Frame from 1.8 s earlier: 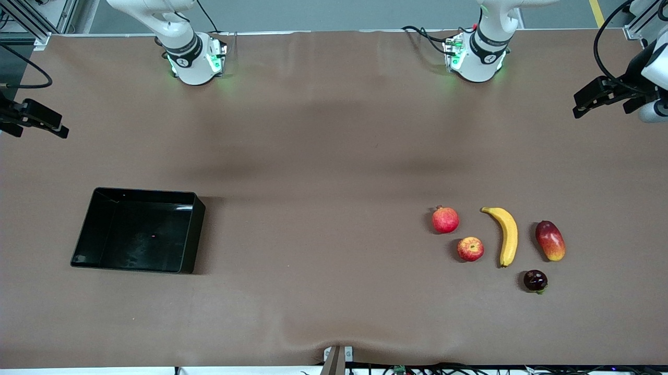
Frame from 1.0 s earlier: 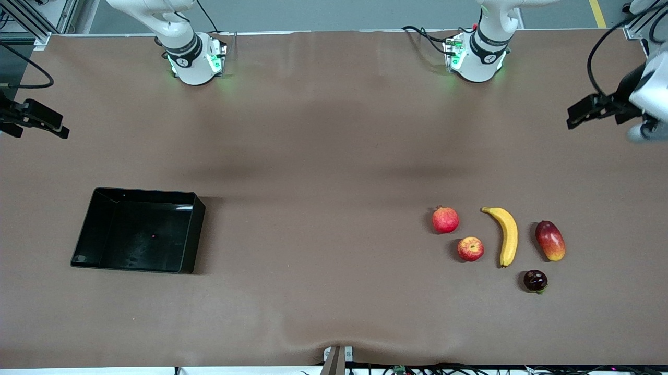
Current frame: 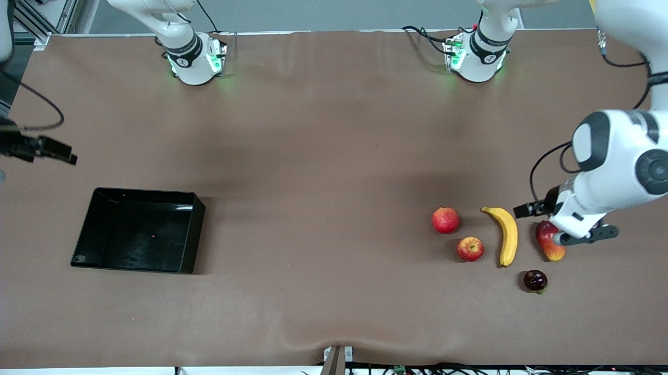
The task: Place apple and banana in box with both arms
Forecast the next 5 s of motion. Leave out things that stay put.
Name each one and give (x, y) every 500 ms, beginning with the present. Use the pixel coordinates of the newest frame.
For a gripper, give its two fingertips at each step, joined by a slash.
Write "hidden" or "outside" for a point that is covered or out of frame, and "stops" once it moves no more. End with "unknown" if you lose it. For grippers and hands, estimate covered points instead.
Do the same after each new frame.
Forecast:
black box: (139, 230) (139, 230) (139, 230) (139, 230) (140, 231) (146, 231) (173, 227) (241, 214) (312, 206) (353, 202) (360, 205)
red-yellow apple: (471, 249) (471, 249) (471, 249) (470, 249) (471, 251) (474, 252) (479, 243) (485, 230) (479, 223) (459, 216) (446, 213)
robot's left gripper: (518, 214)/(550, 208) (484, 239)/(511, 230) (468, 247)/(495, 239) (463, 253)/(489, 245) (463, 255)/(482, 249) (465, 261)/(484, 255) (471, 249)/(493, 242) (479, 235)/(501, 229) (470, 229)/(494, 223) (448, 223)/(470, 216) (432, 218)/(454, 210)
robot's right gripper: (34, 157)/(74, 159) (52, 200)/(86, 201) (65, 222)/(96, 221) (71, 226)/(100, 224) (84, 223)/(106, 222) (100, 226)/(101, 226) (118, 230)/(120, 230) (190, 221)/(191, 220) (266, 203)/(267, 203) (306, 189)/(308, 189) (311, 191)/(314, 192)

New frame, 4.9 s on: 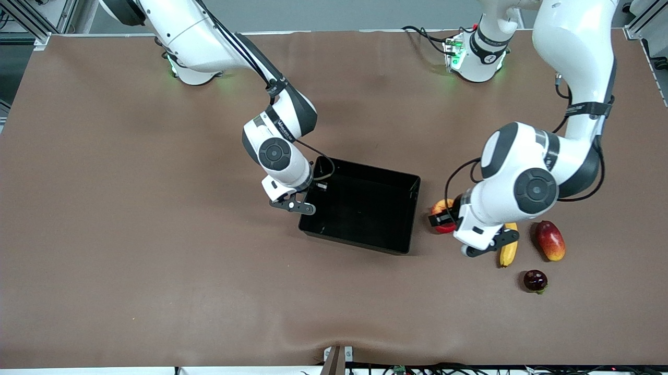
red-yellow apple: (446, 213) hidden hidden hidden hidden hidden (387, 206) stops
robot's left gripper: (435, 219)/(457, 211) (414, 211)/(436, 203) (384, 208)/(406, 200) (378, 214)/(398, 206) (377, 210)/(396, 202) (374, 212)/(397, 203) (391, 217)/(419, 205) (465, 230)/(496, 220) (502, 235)/(530, 226) (497, 234)/(517, 227) (499, 232)/(510, 229)
robot's right gripper: (312, 190)/(314, 191) (302, 194)/(323, 197) (259, 209)/(289, 211) (201, 223)/(233, 219) (123, 205)/(160, 199) (54, 154)/(94, 152) (39, 131)/(80, 130) (35, 129)/(77, 128) (28, 134)/(71, 133) (27, 139)/(69, 139) (25, 142)/(68, 142)

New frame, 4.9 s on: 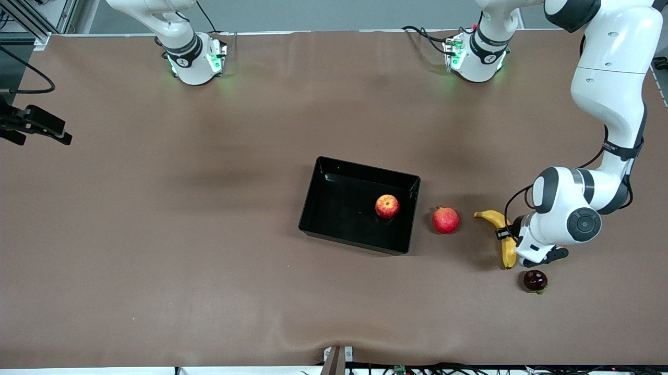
yellow banana: (503, 235) (485, 229) (453, 220) (385, 205) (360, 202) (347, 201) (342, 202) stops
robot's left gripper: (500, 232)/(510, 229) (497, 229)/(508, 227) (450, 216)/(463, 215) (385, 200)/(398, 199) (354, 197)/(366, 197) (346, 198)/(357, 199) (339, 199)/(350, 200) (334, 199)/(356, 201) (342, 210)/(372, 212) (406, 219)/(441, 215) (486, 207)/(527, 203)

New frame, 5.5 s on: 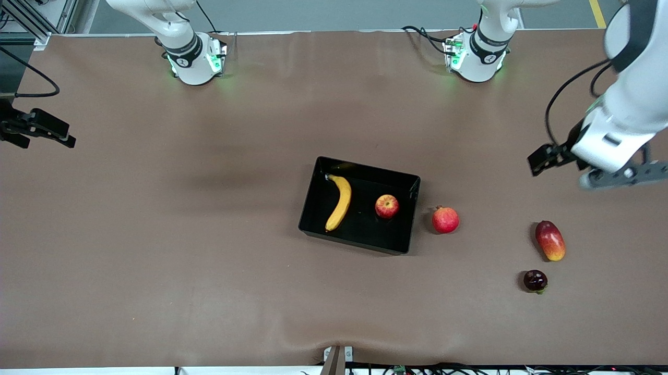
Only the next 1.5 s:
robot's left gripper: (535, 172)/(577, 167) (548, 139)/(591, 133) (555, 121)/(600, 118) (559, 122)/(604, 120)

